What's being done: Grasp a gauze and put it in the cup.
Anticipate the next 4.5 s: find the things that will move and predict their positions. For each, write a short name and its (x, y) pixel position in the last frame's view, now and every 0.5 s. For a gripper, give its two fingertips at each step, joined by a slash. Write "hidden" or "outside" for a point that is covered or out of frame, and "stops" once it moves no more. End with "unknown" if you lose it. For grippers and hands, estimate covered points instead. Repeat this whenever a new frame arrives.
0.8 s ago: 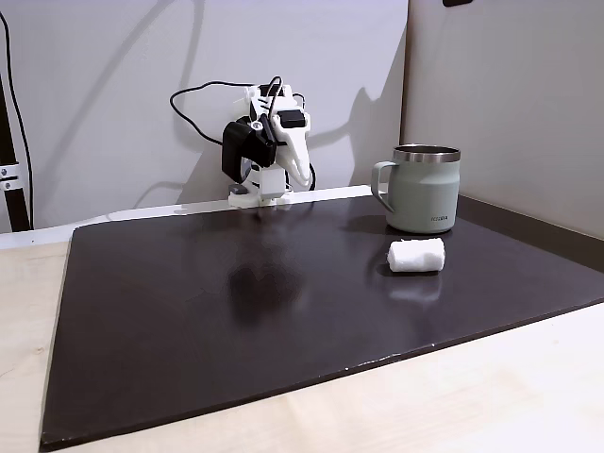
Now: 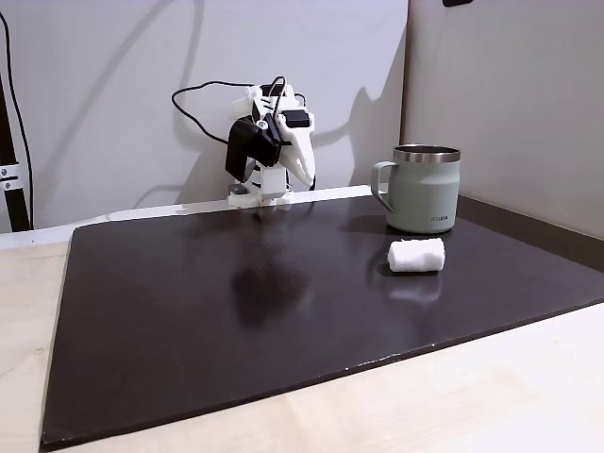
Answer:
white gauze roll: (416, 256) (416, 256) (416, 256) (416, 256) (416, 256) (416, 256) (412, 251) (406, 221) (417, 136) (420, 129)
white robot gripper: (312, 184)/(308, 183) (326, 171)/(321, 170) (346, 163)/(341, 163) (386, 181)/(379, 186) (413, 216)/(405, 218) (428, 249)/(418, 244) (422, 264)/(413, 256) (418, 235)/(410, 227) (430, 146)/(418, 142) (436, 138)/(420, 136)

